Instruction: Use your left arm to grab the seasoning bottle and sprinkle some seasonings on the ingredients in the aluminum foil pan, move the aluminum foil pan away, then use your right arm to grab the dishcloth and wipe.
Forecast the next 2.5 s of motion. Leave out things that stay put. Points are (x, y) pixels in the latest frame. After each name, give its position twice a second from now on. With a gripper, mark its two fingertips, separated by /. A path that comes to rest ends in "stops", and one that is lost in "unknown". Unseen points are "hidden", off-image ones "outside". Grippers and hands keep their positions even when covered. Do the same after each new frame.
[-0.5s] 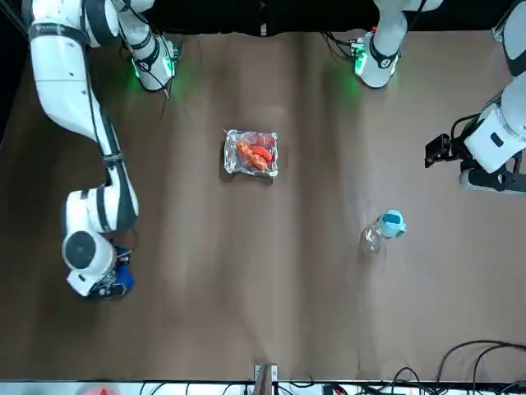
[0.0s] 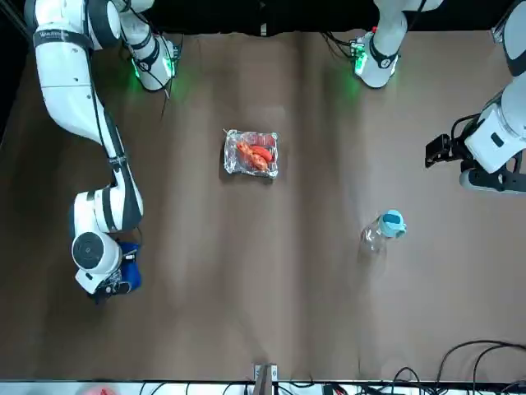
left gripper: (126, 267)/(126, 259) (136, 251)/(135, 243) (111, 193)/(109, 183) (103, 176)/(101, 163) (94, 158)/(93, 143) (89, 146)/(88, 129)

